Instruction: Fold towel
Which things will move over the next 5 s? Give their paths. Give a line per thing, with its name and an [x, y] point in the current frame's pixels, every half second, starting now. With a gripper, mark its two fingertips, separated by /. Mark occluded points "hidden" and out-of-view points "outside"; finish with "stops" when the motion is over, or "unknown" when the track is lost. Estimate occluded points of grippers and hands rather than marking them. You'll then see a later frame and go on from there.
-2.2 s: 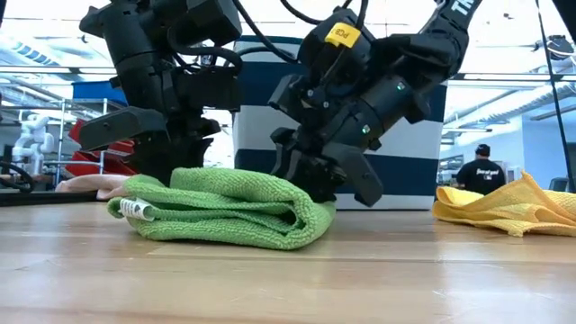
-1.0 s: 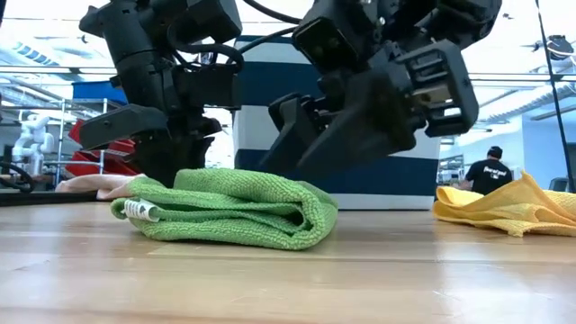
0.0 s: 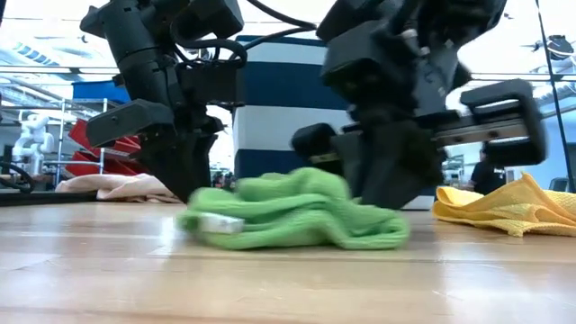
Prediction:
green towel: [293, 212] [385, 172] [447, 167] [468, 165] [482, 162] [485, 177] [488, 192] [491, 207] stops
yellow towel: [513, 208] [513, 208] [513, 208] [517, 208] [520, 208] [527, 211] [533, 213] [540, 216] stops
robot's left gripper: [208, 202]/[199, 208] [216, 199]/[207, 205] [216, 199]/[207, 205] [216, 199]/[206, 205] [217, 198]/[207, 205] [218, 198]/[207, 205] [218, 198]/[207, 205] [233, 188]/[224, 196] [236, 182]/[232, 192] [249, 178]/[250, 185] [243, 182]/[244, 189]
robot's right gripper: [369, 255]/[368, 255] [397, 150]/[397, 150] [432, 148]/[432, 148] [460, 142]/[460, 142] [480, 144]/[479, 144] [527, 214]/[511, 214] [541, 191]/[488, 195] [482, 80]/[443, 96] [443, 70]/[415, 78] [434, 62]/[408, 71] [432, 59]/[407, 68]

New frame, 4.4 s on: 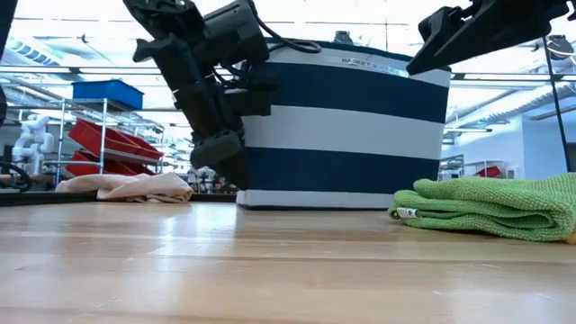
pale pink cloth: [126, 188] [126, 188] [126, 188] [126, 188] [126, 188] [126, 188] [126, 188] [126, 188] [128, 188] [144, 189] [173, 189]
robot's left gripper: [247, 179]/[247, 187] [248, 179]/[249, 186] [234, 164]/[232, 174] [232, 66]/[228, 69] [194, 76]/[193, 79] [179, 124]/[183, 127] [166, 145]/[173, 147] [167, 171]/[175, 174] [166, 196]/[172, 199] [183, 203]/[183, 203] [166, 211]/[166, 211]
robot's right gripper: [435, 64]/[409, 72] [432, 59]/[407, 68] [429, 53]/[402, 60] [428, 51]/[401, 58] [430, 62]/[402, 68] [430, 82]/[401, 84] [433, 80]/[403, 83] [430, 74]/[400, 78] stops

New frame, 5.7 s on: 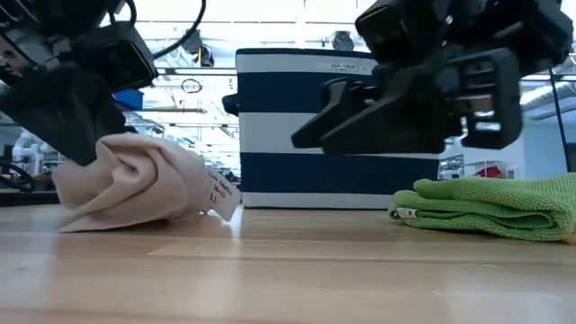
pale pink cloth: [142, 184] [127, 189] [111, 194] [108, 195] [110, 195] [124, 197] [138, 198] [147, 196] [194, 191] [216, 198] [220, 197]
robot's left gripper: [87, 162]/[87, 162] [51, 193]/[51, 193] [2, 224]/[2, 224] [15, 224]/[15, 224] [17, 224]/[17, 224] [55, 220]/[55, 220] [69, 211]/[69, 211] [71, 215]/[71, 215] [118, 189]/[96, 180] [125, 188]/[95, 175] [129, 185]/[100, 171]
robot's right gripper: [318, 147]/[292, 143] [226, 160]/[219, 154] [181, 139]/[183, 137] [170, 154]/[172, 149] [172, 152]/[173, 148] [172, 153]/[173, 149] [183, 177]/[183, 174] [182, 164]/[182, 164] [256, 147]/[256, 147] [297, 180]/[284, 180] [291, 192]/[281, 190]

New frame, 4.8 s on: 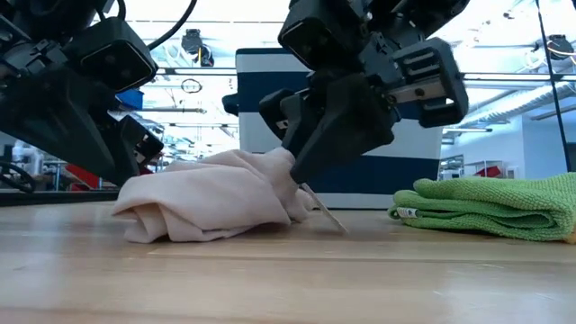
robot's left gripper: [129, 184]/[99, 171] [135, 184]/[106, 173] [139, 184]/[111, 173] [140, 183]/[113, 172] [140, 183]/[113, 172] [143, 183]/[116, 173] [143, 183]/[117, 173] [145, 182]/[119, 173] [145, 182]/[119, 172] stops
robot's right gripper: [292, 179]/[277, 179] [303, 196]/[294, 195] [306, 163]/[292, 163] [306, 175]/[298, 176] [307, 172]/[296, 173] [301, 156]/[293, 157] [300, 151]/[295, 152] [315, 143]/[297, 149] [306, 163]/[294, 166] [309, 171]/[298, 174] [300, 154]/[289, 158]

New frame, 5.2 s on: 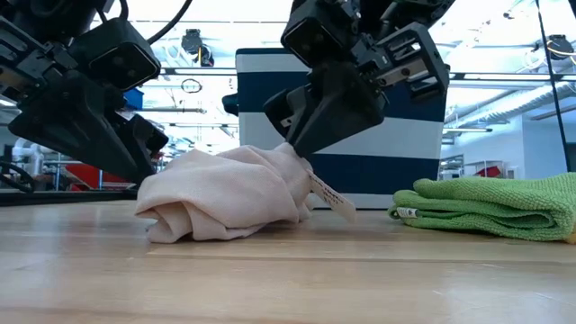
pale pink cloth: [225, 195] [225, 195] [275, 149] [306, 136] [337, 123] [362, 112] [364, 111] [367, 110] [373, 109] [359, 107] [329, 105]
robot's left gripper: [149, 182]/[124, 173] [149, 182]/[125, 172] [199, 122]/[178, 110] [238, 54]/[224, 39] [248, 84]/[247, 79] [236, 146]/[235, 146] [237, 166]/[233, 165] [242, 172]/[233, 168] [269, 205]/[263, 205] [266, 207]/[262, 207] [257, 146]/[257, 146]
robot's right gripper: [295, 153]/[287, 155] [291, 154]/[291, 154] [299, 62]/[299, 62] outside outside outside outside outside outside outside [401, 1]/[401, 1]

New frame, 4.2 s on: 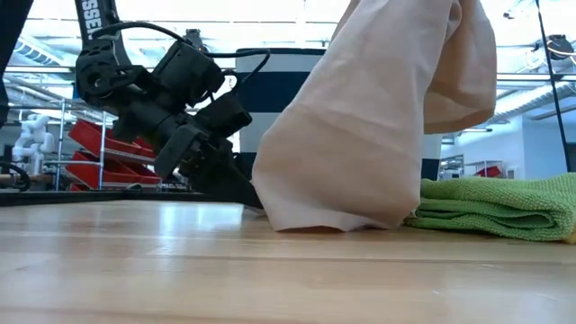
pale pink cloth: [376, 108] [347, 106] [318, 104] [282, 101] [203, 104] [124, 116] [107, 124] [112, 127] [114, 128] [124, 129] [195, 112]
robot's left gripper: [270, 203]/[264, 203] [262, 204]/[262, 204] [240, 91]/[240, 91] outside outside outside outside outside outside outside outside
robot's right gripper: outside outside [391, 31]/[391, 31] outside outside outside outside/[350, 7] [228, 47]/[215, 65] [188, 18]/[182, 53] [158, 52]/[159, 64] outside

